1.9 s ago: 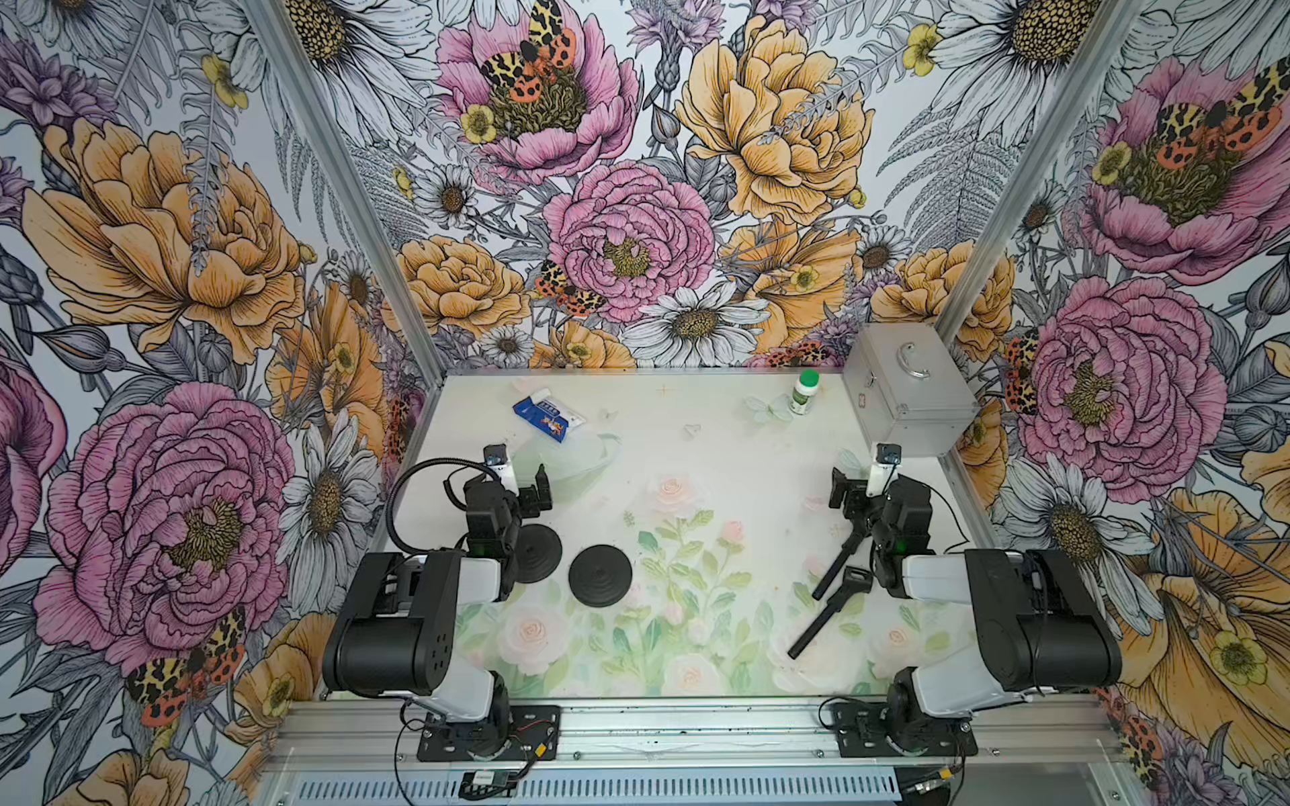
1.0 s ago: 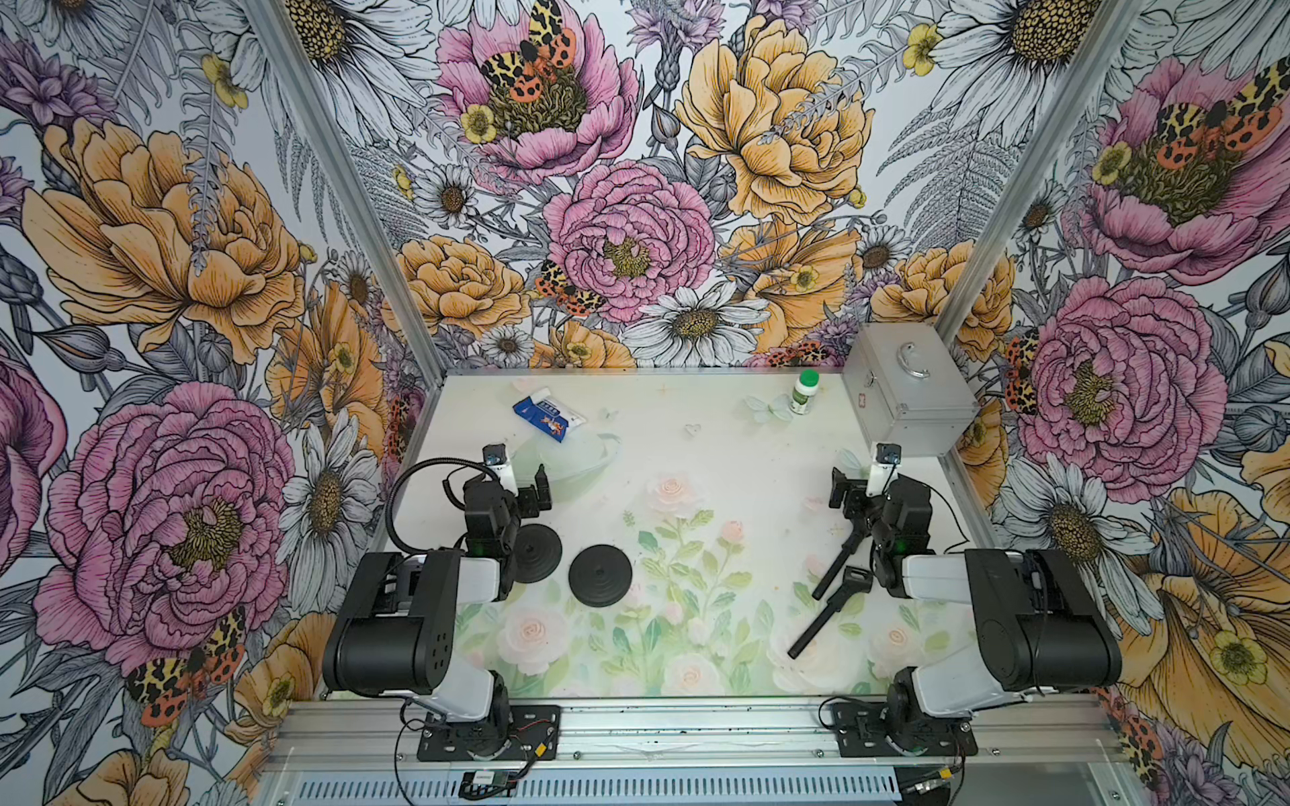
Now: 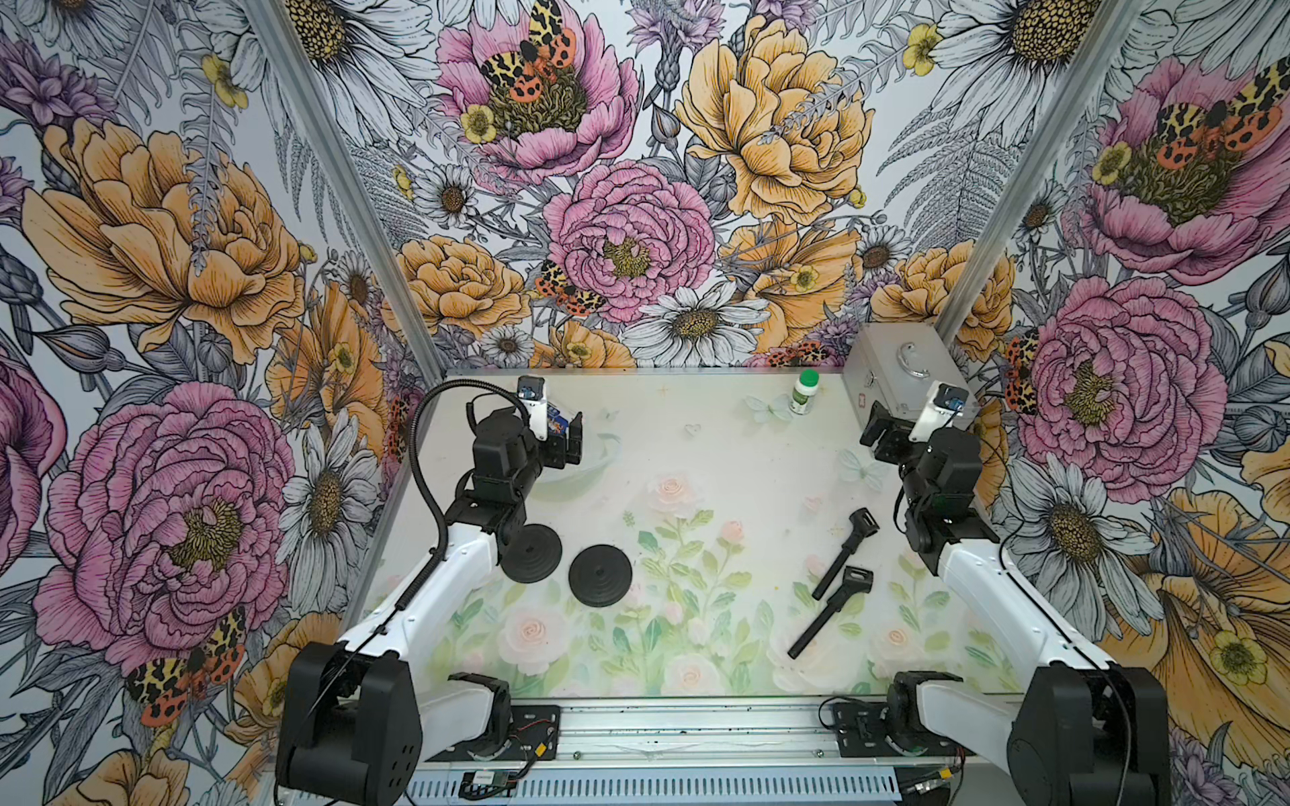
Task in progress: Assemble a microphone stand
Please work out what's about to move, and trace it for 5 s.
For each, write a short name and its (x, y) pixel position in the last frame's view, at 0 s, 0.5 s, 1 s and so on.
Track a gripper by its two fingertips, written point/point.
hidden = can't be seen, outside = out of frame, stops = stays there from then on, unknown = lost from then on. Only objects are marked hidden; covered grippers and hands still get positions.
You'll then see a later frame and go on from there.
black round stand base: (599, 574) (599, 574) (599, 574) (599, 574) (599, 574) (599, 574) (630, 541) (665, 522) (689, 517) (699, 514) (699, 514)
robot's left gripper: (524, 406)/(578, 415) (505, 414)/(557, 411) (486, 450)/(536, 432) (493, 465)/(541, 445) (486, 470)/(533, 447) (483, 470)/(529, 446) (487, 471)/(533, 447) (496, 471)/(541, 449) (546, 440)/(595, 426) (575, 430)/(623, 420) (630, 426)/(680, 433)
robot's right gripper: (876, 405)/(931, 420) (814, 448)/(861, 457) (685, 507)/(721, 484) (613, 554)/(639, 514) (600, 570)/(620, 526) (601, 565)/(623, 521) (622, 533)/(653, 495) (675, 510)/(713, 482) (695, 508)/(736, 486) (717, 494)/(764, 480) (813, 484)/(856, 503)

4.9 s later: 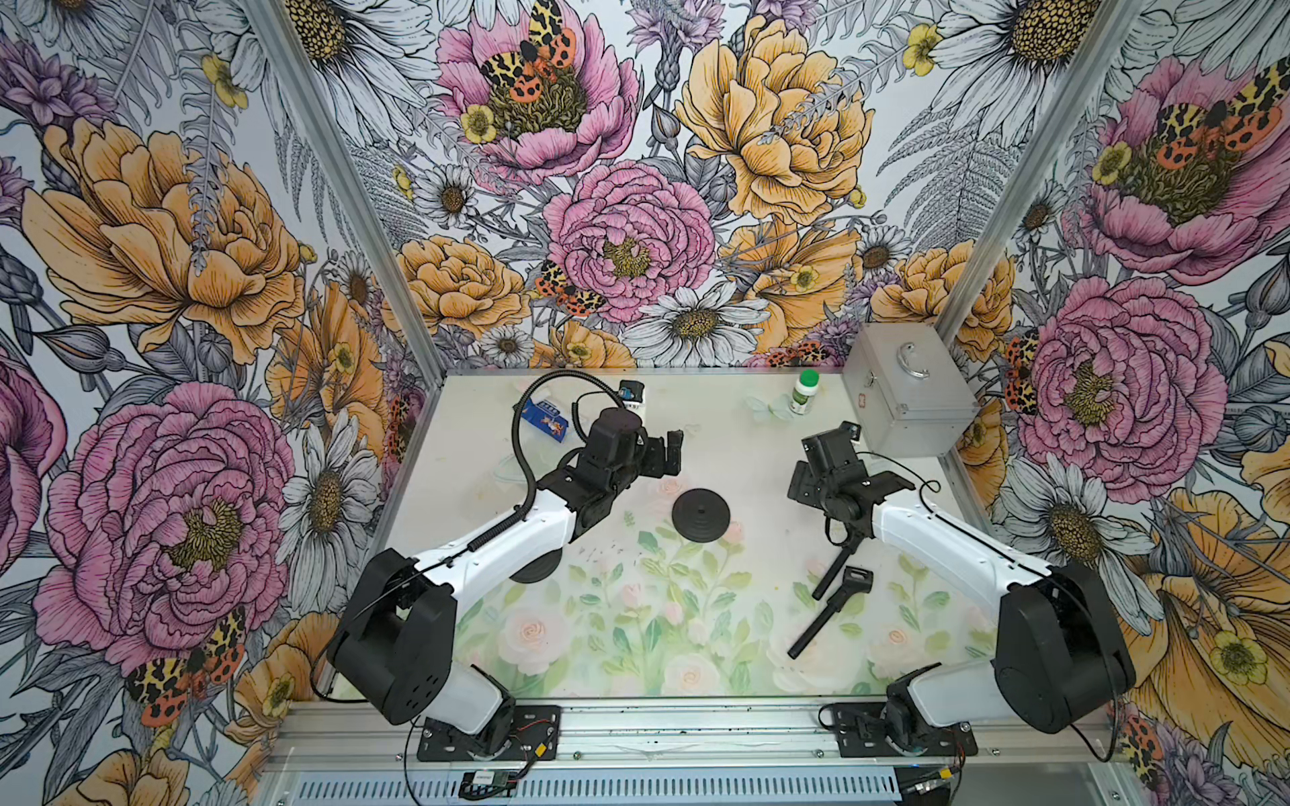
black pole with microphone clip: (845, 552) (845, 552) (845, 552) (842, 523) (818, 472) (774, 429) (755, 430) (737, 431) (729, 436) stops
robot's left gripper: (629, 427)/(679, 434) (631, 427)/(681, 434) (631, 427)/(680, 435) (632, 420)/(680, 428) (690, 427)/(726, 459) (724, 435)/(753, 472) (735, 441)/(755, 470) (741, 459)/(744, 465) (727, 459)/(730, 465) (726, 463)/(729, 471) (715, 447)/(730, 476)
robot's right gripper: (802, 480)/(846, 494) (848, 526)/(879, 550) (844, 542)/(862, 556) (840, 529)/(851, 537) (819, 445)/(830, 449) (760, 408)/(767, 404) (730, 426)/(735, 417) (727, 429)/(732, 418) (716, 459)/(725, 429) (713, 446)/(717, 435) (715, 435)/(721, 424)

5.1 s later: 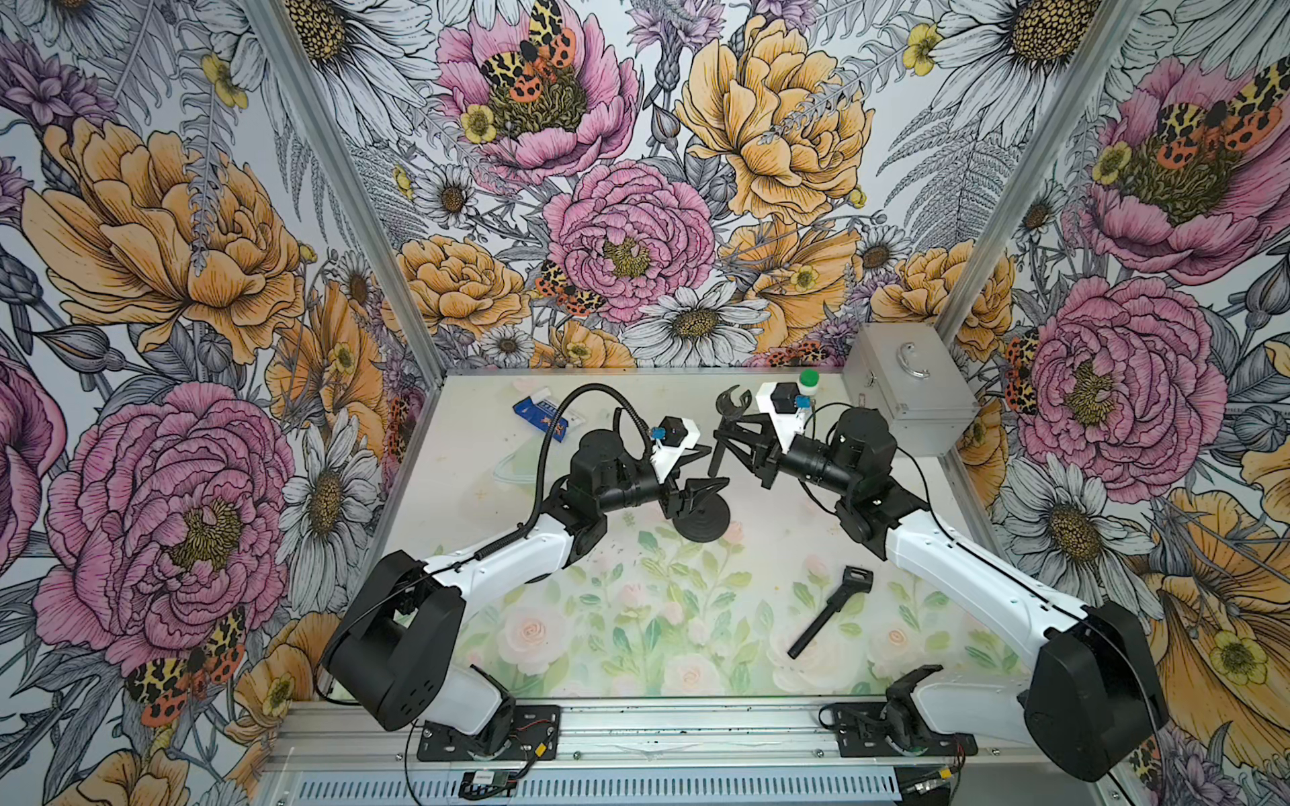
black round stand base: (699, 514) (699, 514) (699, 514) (699, 514) (699, 514) (699, 514) (699, 514) (699, 514) (695, 533) (687, 570) (682, 586)
black pole with microphone clip: (722, 439) (716, 455) (714, 460) (713, 465) (711, 471) (710, 473) (706, 472) (706, 474) (706, 497) (699, 532) (694, 549)
robot's left gripper: (710, 450)/(726, 479) (675, 454)/(699, 485) (655, 460)/(691, 488) (675, 504)/(702, 539) (671, 491)/(699, 531) (665, 499)/(696, 539) (655, 499)/(689, 537) (652, 496)/(688, 533) (666, 505)/(697, 544) (681, 533)/(703, 570) (693, 550)/(705, 574)
robot's right gripper: (716, 431)/(723, 420) (708, 449)/(716, 441) (708, 456)/(715, 449) (705, 466)/(713, 459) (702, 469)/(710, 462) (702, 476)/(710, 468) (696, 473)/(704, 465) (696, 473)/(704, 466) (699, 497)/(706, 489) (685, 542)/(688, 531) (681, 557)/(683, 545)

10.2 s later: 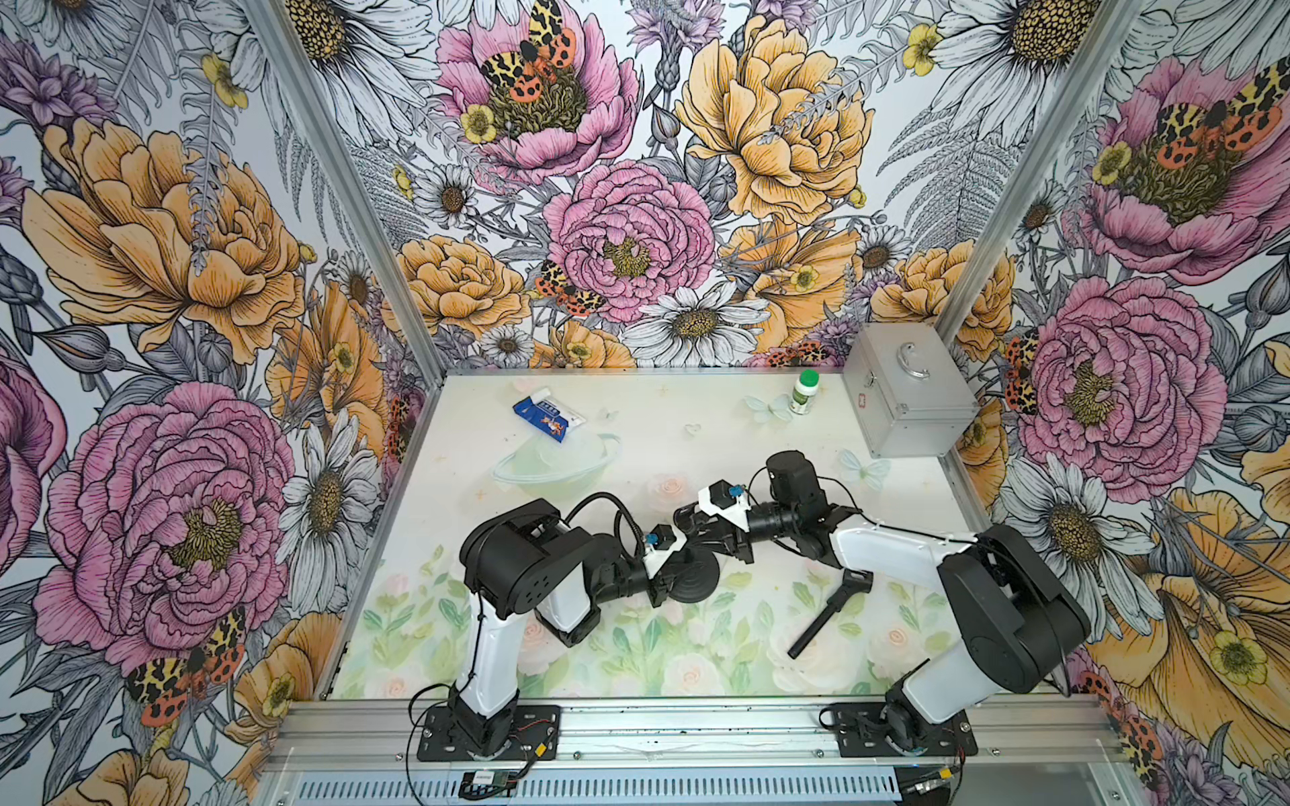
robot's right gripper: (686, 542)/(685, 530) (683, 537)/(688, 525) (691, 541)/(691, 525) (686, 539)/(691, 529) (689, 557)/(699, 519) (700, 533)/(728, 496) (671, 541)/(680, 511) (673, 538)/(680, 517) (677, 531)/(682, 519) (686, 537)/(692, 511) (673, 523)/(677, 513)

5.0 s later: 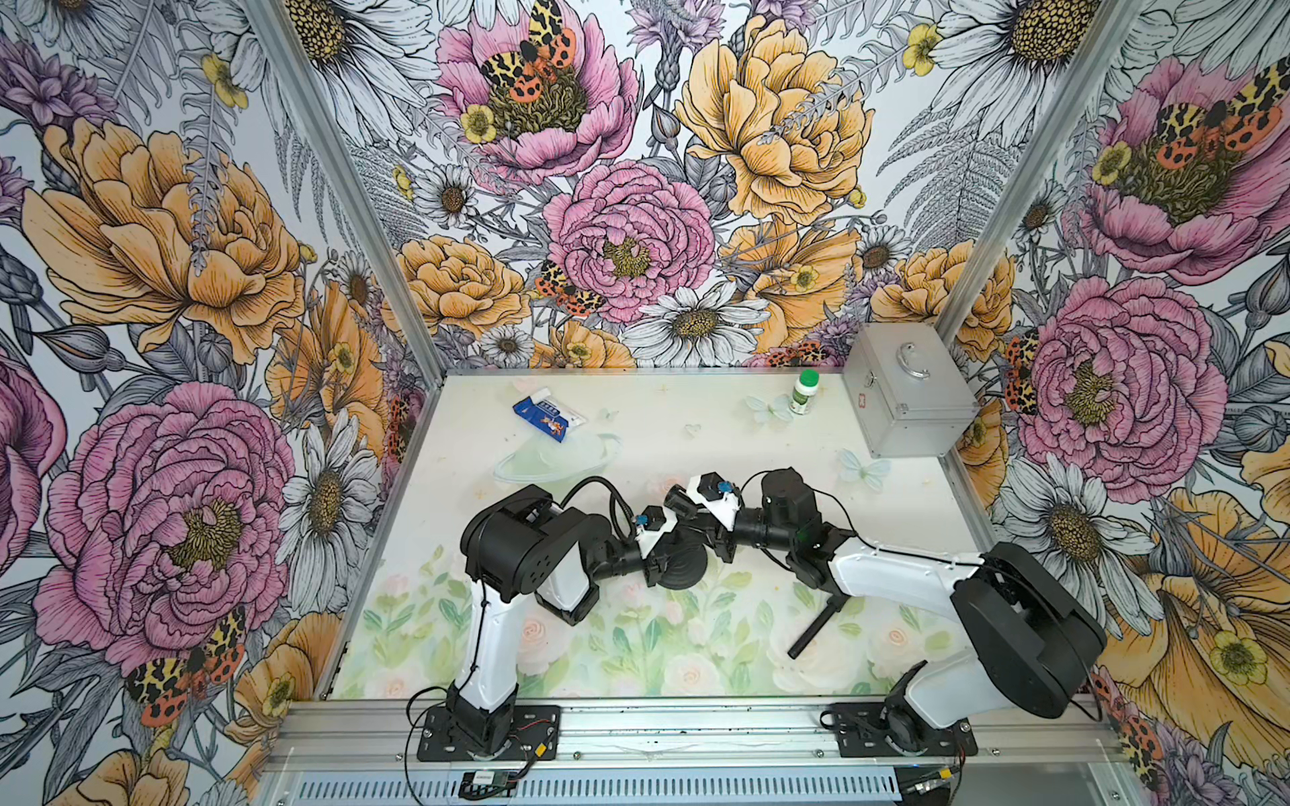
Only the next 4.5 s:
robot's right gripper: (673, 523)/(677, 513) (674, 526)/(690, 505) (677, 525)/(681, 503) (678, 516)/(685, 508) (689, 531)/(698, 506) (681, 519)/(684, 511) (685, 524)/(699, 506) (681, 525)/(686, 507) (684, 517)/(693, 508) (695, 525)/(706, 500)

